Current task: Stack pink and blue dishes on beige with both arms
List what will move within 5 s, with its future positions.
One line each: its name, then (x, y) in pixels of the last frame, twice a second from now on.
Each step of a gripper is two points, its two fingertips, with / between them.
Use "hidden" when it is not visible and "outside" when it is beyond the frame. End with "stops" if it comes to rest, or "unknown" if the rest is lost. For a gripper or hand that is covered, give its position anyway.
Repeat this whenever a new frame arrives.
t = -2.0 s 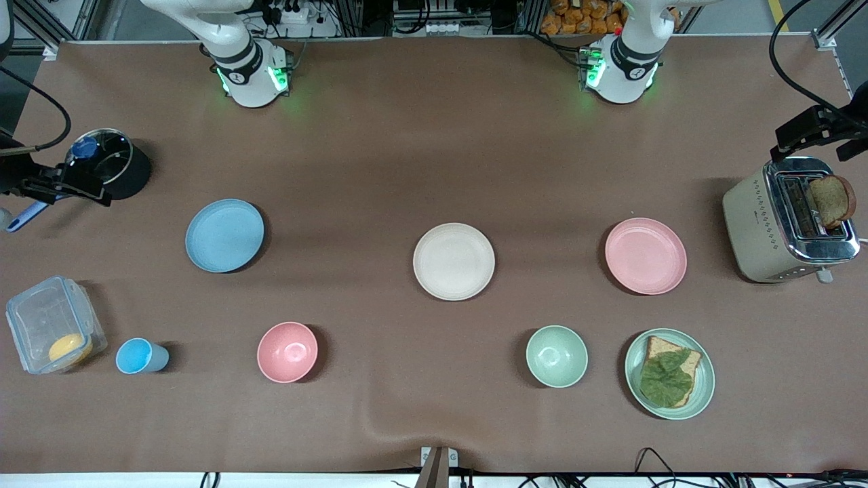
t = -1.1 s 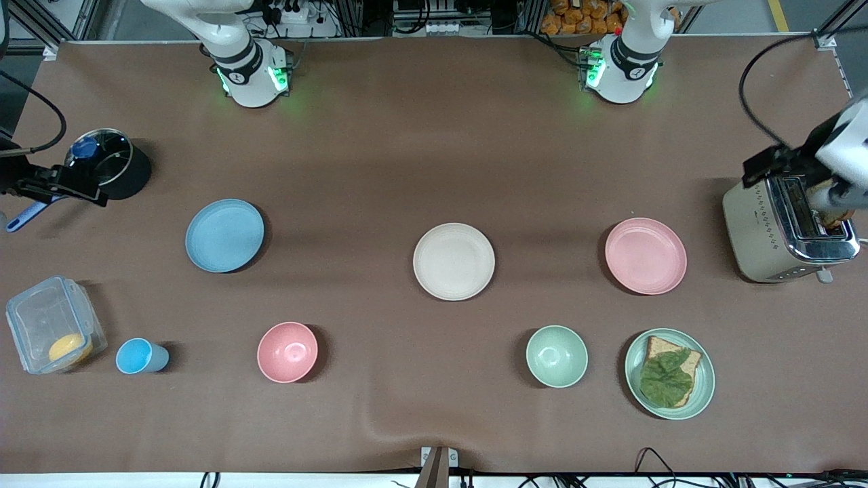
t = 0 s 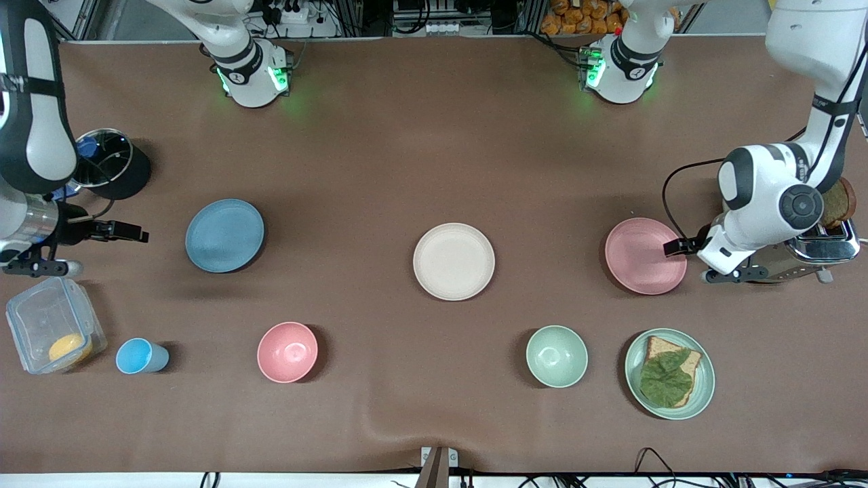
pink plate: (646, 255) (646, 255) (646, 255) (643, 257) (641, 270) (612, 265) (596, 256) (567, 252) (508, 248) (466, 252) (464, 257)
robot's left gripper: (669, 255)/(705, 251) (659, 255)/(693, 252) (665, 255)/(686, 253) (676, 256)/(680, 256) (682, 266)/(684, 266) (656, 264)/(658, 264) (643, 253)/(645, 253) (616, 247)/(618, 247) (551, 242)/(553, 242) (508, 247)/(510, 247) (503, 254)/(505, 254)
robot's right gripper: (109, 237)/(145, 238) (127, 240)/(159, 236) (154, 242)/(183, 235) (174, 243)/(200, 234) (192, 242)/(210, 235) (203, 237)/(204, 236) (198, 237)/(199, 236) (192, 238)/(193, 237) (188, 240)/(189, 239) stops

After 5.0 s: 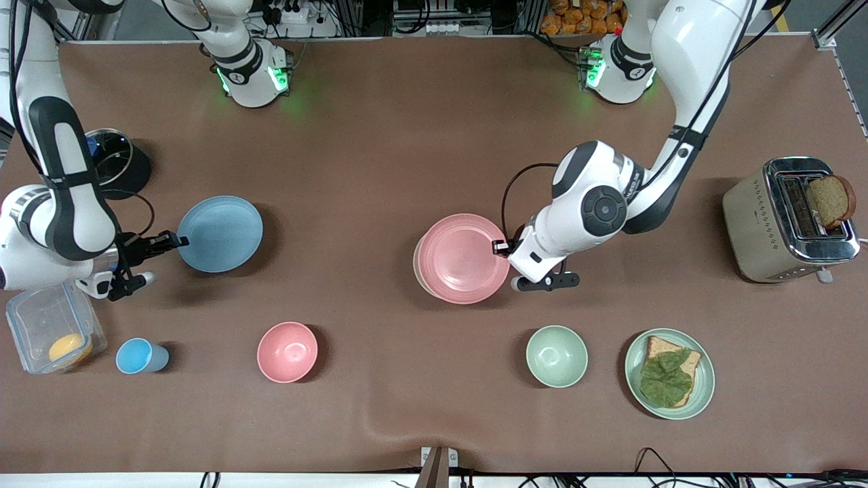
blue plate: (220, 233) (221, 234) (224, 233) (238, 234) (257, 236) (295, 238) (359, 242) (419, 249) (442, 250) (448, 253) (448, 256)
robot's left gripper: (504, 254)/(506, 253) (495, 245)/(497, 245) (493, 250)/(495, 250) (491, 253)/(493, 253) (487, 257)/(489, 257) (489, 271)/(511, 270) (619, 262)/(664, 255) (747, 211)/(802, 205) (751, 194)/(807, 188) (757, 181)/(814, 175) (758, 173)/(816, 167)
robot's right gripper: (185, 241)/(186, 241) (185, 242)/(186, 241) (187, 239)/(188, 239) (201, 236)/(203, 236) (221, 237)/(222, 237) (257, 235)/(259, 235) (320, 233)/(322, 233) (384, 238)/(385, 238) (410, 239)/(411, 239) (413, 243)/(415, 243) (406, 244)/(424, 246)

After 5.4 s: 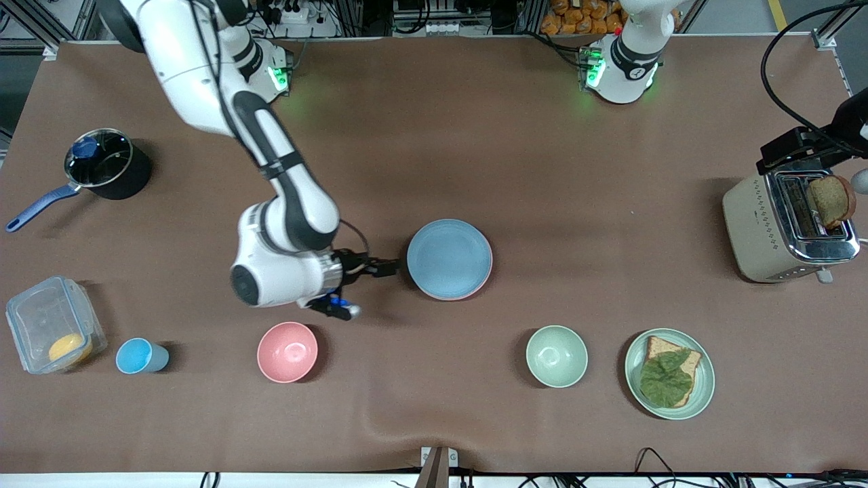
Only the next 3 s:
robot's right gripper: (367, 256)/(397, 262) (242, 262)/(274, 266) (143, 261)/(182, 263) (93, 220)/(142, 219) (53, 202)/(107, 203) stops

